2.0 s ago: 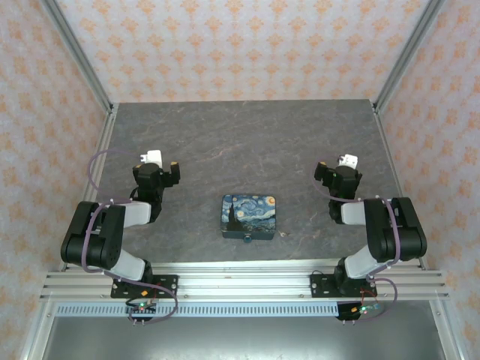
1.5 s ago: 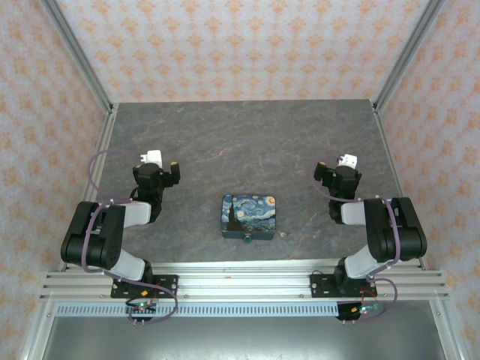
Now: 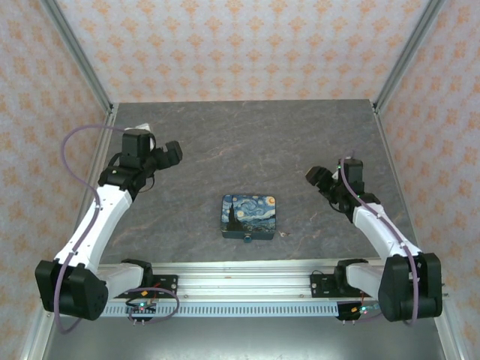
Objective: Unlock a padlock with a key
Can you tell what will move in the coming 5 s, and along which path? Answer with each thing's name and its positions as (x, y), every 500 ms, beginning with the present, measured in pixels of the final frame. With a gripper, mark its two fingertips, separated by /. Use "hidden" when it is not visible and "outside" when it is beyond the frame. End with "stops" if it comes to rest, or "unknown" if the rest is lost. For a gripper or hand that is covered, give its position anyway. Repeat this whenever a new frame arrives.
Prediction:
Starry Night tin box: (248, 217) (248, 217) (248, 217) (246, 206) (244, 189) (245, 180) stops
robot's left gripper: (152, 154)/(179, 148) (188, 200)/(212, 196) (210, 205)/(232, 201) (224, 205)/(244, 200) (226, 182)/(246, 174) (225, 168)/(244, 159) (212, 163)/(231, 154) (222, 172)/(243, 165) (222, 179)/(242, 172) stops
robot's right gripper: (305, 175)/(318, 182) (276, 202)/(287, 207) (266, 214)/(277, 217) (262, 209)/(269, 211) (258, 188)/(265, 191) (254, 168)/(264, 174) (265, 172)/(279, 178) (272, 221)/(285, 222) (270, 227)/(282, 228) (267, 233)/(278, 233) (270, 230)/(283, 228)

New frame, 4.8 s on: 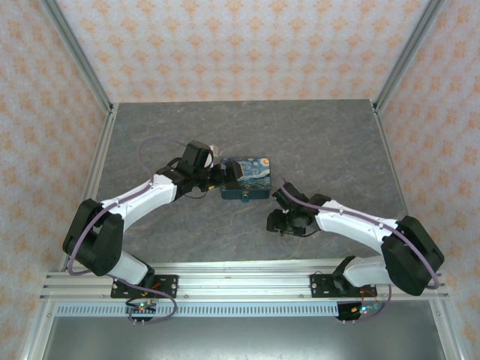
robot's left gripper: (223, 181)/(244, 174) (224, 182)/(244, 175) (227, 180)/(247, 173) (227, 180)/(247, 173) (227, 180)/(247, 173) (227, 181)/(247, 173) (232, 183)/(248, 173) (246, 189)/(256, 184) (255, 197)/(263, 193) (257, 199)/(263, 196) (260, 200)/(263, 199)
robot's right gripper: (266, 230)/(280, 229) (272, 236)/(285, 232) (275, 238)/(285, 234) (276, 239)/(282, 236) (278, 238)/(278, 238) (271, 225)/(271, 225) (260, 209)/(260, 209) (256, 210)/(256, 210) stops

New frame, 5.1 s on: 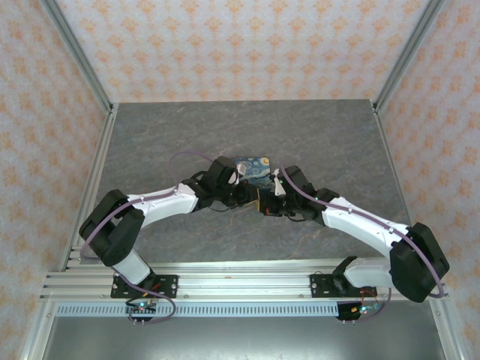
robot's left gripper: (260, 200)/(262, 199) (261, 199)/(261, 199) (261, 183)/(261, 183) (263, 165)/(263, 165) (261, 161)/(261, 161) (262, 157)/(262, 157) (263, 160)/(263, 160) (263, 157)/(263, 157) (264, 157)/(265, 156) (250, 159)/(260, 150) (254, 174)/(263, 164)
robot's right gripper: (255, 208)/(255, 208) (253, 207)/(259, 206) (270, 187)/(280, 189) (264, 178)/(270, 178) (261, 167)/(265, 167) (259, 165)/(262, 165) (258, 166)/(261, 166) (258, 167)/(259, 167) (259, 169)/(259, 169) (265, 172)/(265, 172) (259, 175)/(259, 175)

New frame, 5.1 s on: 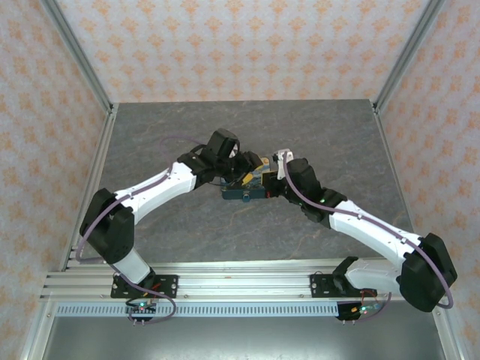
small metal key: hidden hidden hidden hidden hidden (247, 151) (256, 159) (257, 157) (252, 148) (248, 141) (249, 142)
robot's left gripper: (256, 177)/(264, 168) (260, 177)/(265, 172) (265, 174)/(267, 173) (265, 172)/(265, 172) (252, 154)/(252, 154) (248, 145)/(248, 145) (259, 151)/(259, 151) (265, 157)/(265, 157) (251, 142)/(251, 142) (249, 134)/(249, 134) (250, 135)/(250, 135)
robot's right gripper: (259, 176)/(259, 176) (259, 178)/(259, 178) (259, 178)/(259, 178) (260, 177)/(272, 172) (263, 162)/(270, 166) (261, 147)/(263, 152) (261, 160)/(266, 160) (265, 164)/(273, 164) (271, 147)/(271, 156) (251, 141)/(249, 151) (246, 139)/(245, 145)

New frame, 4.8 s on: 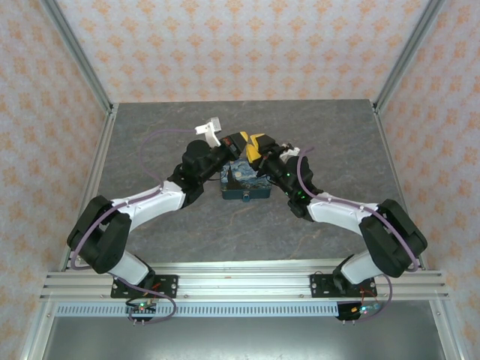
small metal key: (249, 142) (249, 141) (249, 147) (252, 160) (251, 164) (251, 163) (251, 161) (247, 161) (250, 158) (254, 153) (254, 152)
robot's left gripper: (250, 135)/(250, 135) (250, 135)/(250, 135) (249, 137)/(253, 135) (239, 148)/(248, 140) (244, 164)/(250, 158) (252, 161)/(254, 157) (252, 159)/(253, 158) (250, 159)/(250, 159) (254, 153)/(254, 153) (256, 150)/(256, 150) (257, 150)/(257, 150)
robot's right gripper: (247, 138)/(245, 146) (245, 142)/(245, 144) (246, 144)/(246, 144) (251, 158)/(251, 158) (252, 164)/(252, 164) (251, 161)/(251, 161) (251, 162)/(251, 162) (260, 161)/(263, 167) (264, 157)/(269, 159) (255, 158)/(258, 159) (252, 154)/(254, 155)

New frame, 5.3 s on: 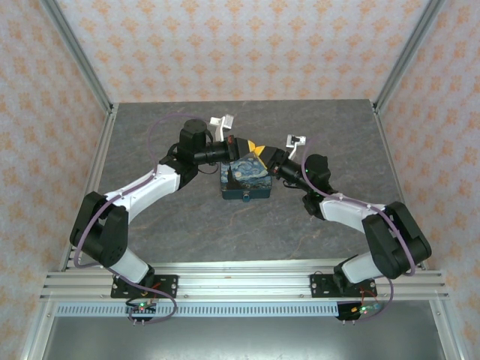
small metal key: (254, 151) (254, 151) (255, 152) (255, 152) (255, 152) (254, 152) (254, 154) (254, 155) (256, 157) (263, 168) (267, 175)
robot's left gripper: (257, 148)/(257, 148) (257, 148)/(257, 148) (257, 148)/(257, 148) (257, 148)/(257, 148) (257, 148)/(257, 148) (257, 148)/(257, 148) (257, 148)/(257, 148) (256, 151)/(256, 151) (246, 153)/(253, 149) (234, 193)/(251, 191) (230, 209)/(246, 209)
robot's right gripper: (252, 154)/(253, 155) (251, 156)/(252, 157) (251, 159)/(252, 160) (253, 157)/(254, 158) (253, 157)/(254, 157) (252, 158)/(253, 159) (253, 158)/(253, 158) (255, 159)/(255, 159) (257, 161)/(257, 161) (265, 173)/(265, 173) (268, 178)/(268, 178)

